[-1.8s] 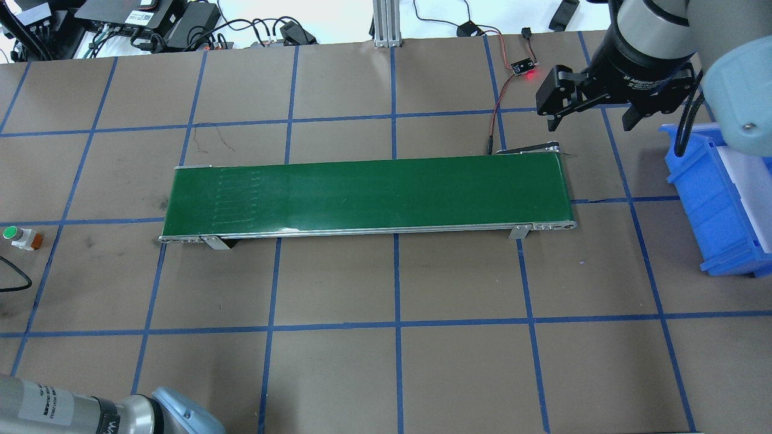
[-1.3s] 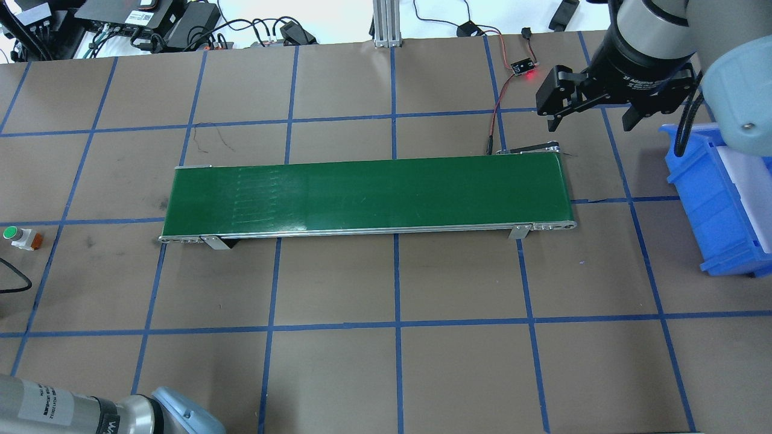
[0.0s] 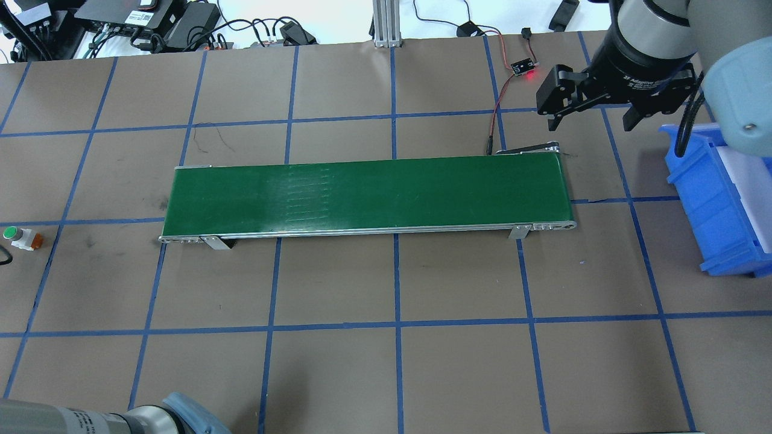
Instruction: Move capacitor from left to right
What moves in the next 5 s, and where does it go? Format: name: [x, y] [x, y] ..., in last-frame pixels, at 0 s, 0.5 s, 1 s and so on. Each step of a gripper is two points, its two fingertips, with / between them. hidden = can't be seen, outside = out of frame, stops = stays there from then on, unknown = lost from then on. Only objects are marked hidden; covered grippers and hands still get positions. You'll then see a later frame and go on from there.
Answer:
dark cylindrical capacitor: hidden [14, 240] [69, 232] [130, 225] [161, 211] [184, 196] [188, 192] [185, 190] [187, 191] [205, 191] [225, 190]
robot's left gripper: outside outside/[13, 249] [62, 237]/[84, 236] [121, 232]/[140, 233] [160, 208]/[177, 211] [179, 202]/[195, 205] [181, 196]/[197, 198] [180, 194]/[196, 196] [180, 196]/[196, 197] [182, 199]/[199, 201] [153, 184]/[198, 187]

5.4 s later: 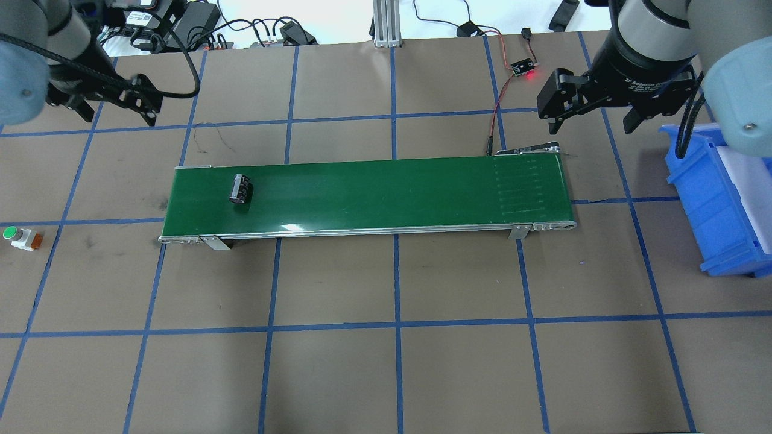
dark cylindrical capacitor: [241, 189] [254, 188] [273, 187] [293, 186] [313, 186] [332, 186] [352, 184] [371, 183] [390, 182] [411, 182] [429, 181]
robot's left gripper: [94, 118]/[152, 122] [64, 81]/[127, 88] [64, 80]/[128, 86] [77, 89]/[139, 94] [98, 102]/[156, 104] stops
robot's right gripper: [555, 129]/[624, 129] [554, 138]/[620, 133] [557, 161]/[617, 158] [542, 178]/[595, 176] [513, 173]/[560, 174] [495, 165]/[537, 170] [490, 166]/[530, 172] [489, 167]/[529, 174] [484, 167]/[523, 175] [483, 170]/[521, 178] [484, 174]/[522, 181]

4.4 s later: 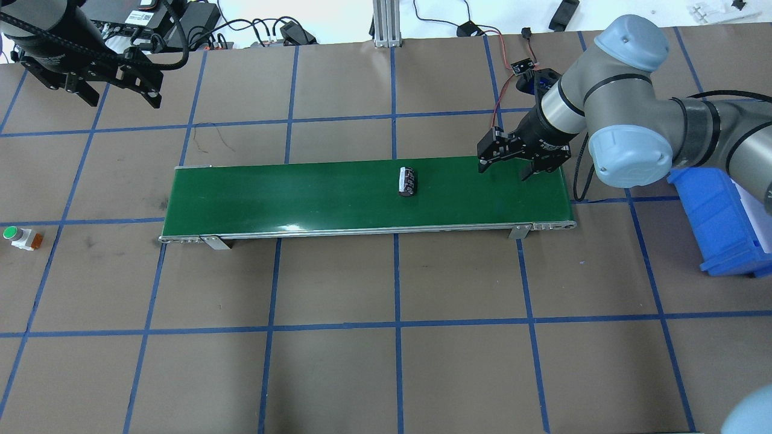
dark cylindrical capacitor: [408, 182] [426, 181] [445, 180] [463, 179] [484, 179] [503, 178] [504, 177] [519, 165] [586, 141] [698, 144] [762, 153]
robot's right gripper: [483, 169]/[521, 177] [484, 174]/[522, 181] [485, 174]/[523, 182] [485, 176]/[522, 183] [484, 178]/[521, 185] [484, 174]/[519, 180] [494, 181]/[509, 183] [509, 168]/[524, 170] [576, 144]/[595, 143] [690, 145]/[711, 142] outside

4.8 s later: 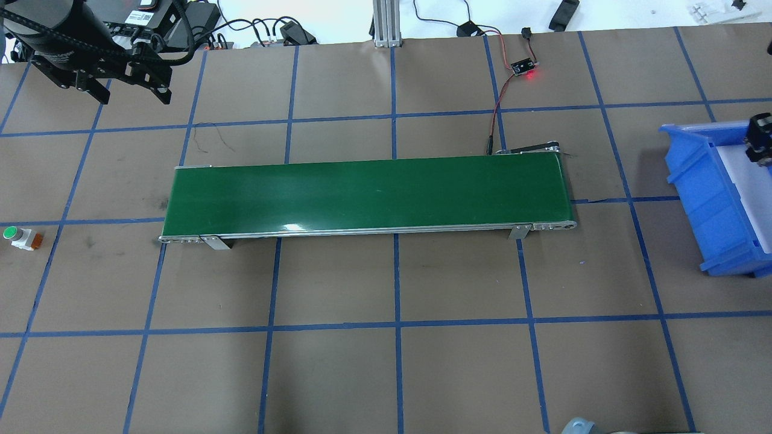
dark cylindrical capacitor: [762, 153] hidden [763, 187] [748, 187] [741, 188] [735, 189] stops
robot's right gripper: [757, 158]/outside outside [767, 193]/outside [749, 192]/[764, 189] [748, 184]/[765, 181] [763, 169]/outside outside [731, 121]/outside [638, 106]/[703, 109] [576, 109]/[640, 114] [545, 118]/[609, 121]

